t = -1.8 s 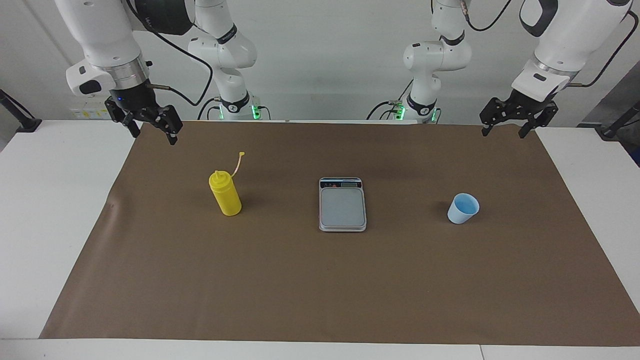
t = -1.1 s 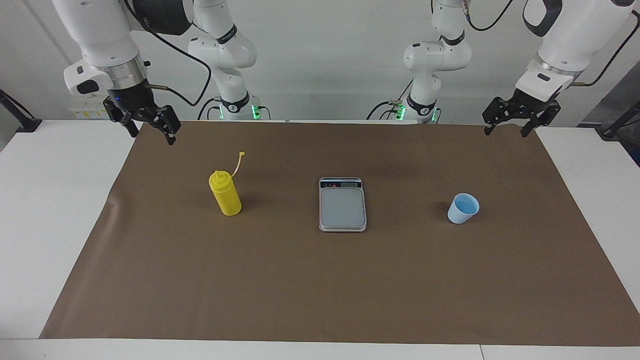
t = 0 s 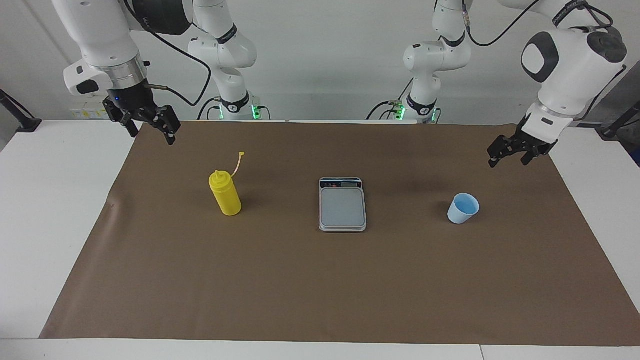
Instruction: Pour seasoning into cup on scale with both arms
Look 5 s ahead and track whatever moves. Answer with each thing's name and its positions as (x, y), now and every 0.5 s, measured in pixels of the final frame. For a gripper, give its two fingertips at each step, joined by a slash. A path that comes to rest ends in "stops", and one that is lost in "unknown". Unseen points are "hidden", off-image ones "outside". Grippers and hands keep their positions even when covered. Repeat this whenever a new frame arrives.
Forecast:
blue plastic cup: (463, 208) (463, 208) (463, 208) (463, 208) (464, 209) (471, 203) (432, 198) (375, 204) (357, 207) (346, 207) (345, 206)
robot's left gripper: (494, 166)/(524, 163) (482, 194)/(506, 187) (471, 205)/(493, 196) (467, 208)/(487, 199) (473, 206)/(474, 206) (487, 201)/(488, 200) (441, 195)/(442, 194) (384, 202)/(385, 201) (356, 206)/(357, 206) stops
robot's right gripper: (136, 135)/(171, 142) (136, 135)/(171, 142) (138, 135)/(173, 141) (137, 135)/(172, 141) (137, 134)/(172, 141) (146, 130)/(181, 136) (154, 129)/(189, 134) (154, 125)/(190, 131) stops

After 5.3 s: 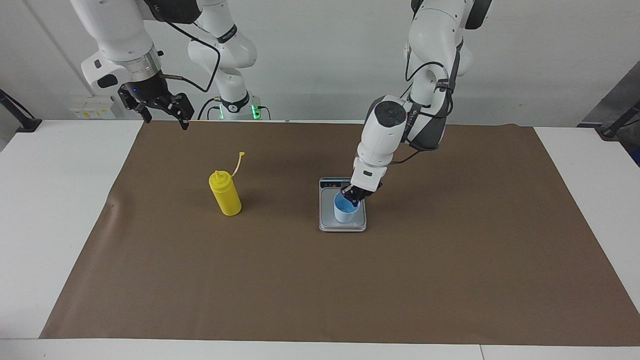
robot's left gripper: (355, 205)/(356, 205) (348, 207)/(367, 201) (385, 200)/(411, 191) (432, 190)/(462, 184) (467, 170)/(499, 169) (483, 153)/(517, 153) (482, 148)/(516, 148) stops
robot's right gripper: (150, 120)/(185, 127) (150, 120)/(185, 127) (149, 120)/(184, 125) (158, 138)/(193, 131) (165, 157)/(194, 139) (178, 173)/(199, 150) (189, 189)/(205, 166) (208, 203)/(222, 179) (221, 207)/(235, 185) (226, 205)/(235, 190) (225, 206)/(234, 190)

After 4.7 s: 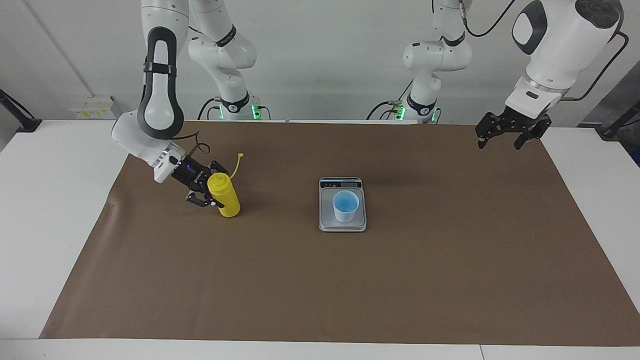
yellow squeeze bottle: (224, 194) (234, 196) (264, 198) (272, 196) (279, 197) (284, 203) (292, 208) (297, 206) stops
robot's right gripper: (224, 206)/(234, 191) (233, 208)/(241, 194) (261, 210)/(268, 197) (270, 204)/(278, 192) (267, 208)/(275, 195) (277, 215)/(281, 202) (296, 220)/(290, 206) (303, 218)/(296, 205) (302, 216)/(296, 203) (303, 220)/(297, 208) (302, 221)/(296, 208)

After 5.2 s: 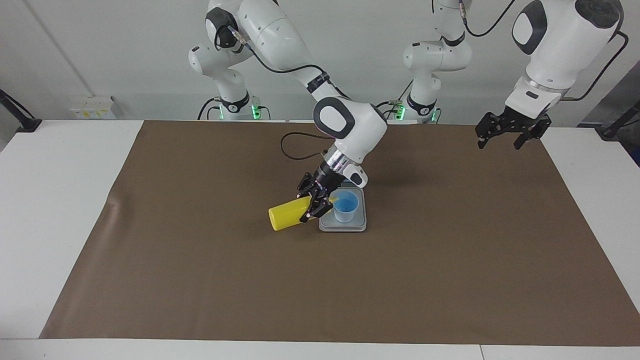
yellow squeeze bottle: (300, 209) (300, 209) (300, 207) (301, 200) (295, 196) (275, 184) (254, 170) (234, 161) (209, 163) (207, 169) (204, 173)
robot's right gripper: (302, 221)/(296, 208) (302, 221)/(296, 208) (304, 218)/(297, 206) (304, 210)/(299, 198) (296, 206)/(294, 193) (270, 195)/(274, 181) (249, 181)/(257, 169) (228, 173)/(241, 161) (203, 175)/(217, 163) (203, 180)/(215, 168) (204, 183)/(214, 173)

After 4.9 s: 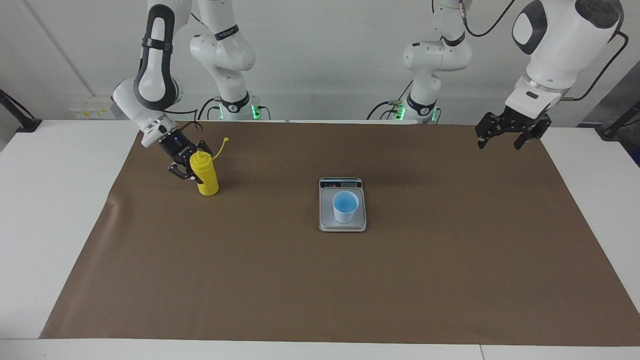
robot's right gripper: (203, 183)/(214, 173) (197, 184)/(215, 167) (189, 183)/(209, 166) (181, 179)/(199, 162) (152, 172)/(170, 153) (124, 153)/(151, 135) (121, 140)/(156, 130) (139, 129)/(174, 129) (151, 125)/(185, 127) (157, 123)/(192, 126) (158, 125)/(192, 127)

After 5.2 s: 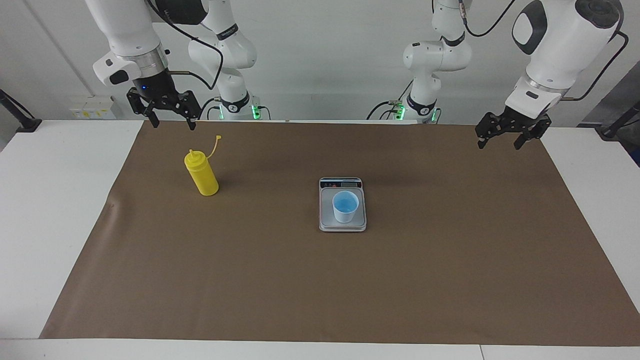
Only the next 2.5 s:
robot's right gripper: (158, 125)/(192, 128) (158, 125)/(192, 128) (157, 125)/(191, 127) (153, 126)/(189, 129) (171, 130)/(205, 134) (170, 130)/(204, 134)

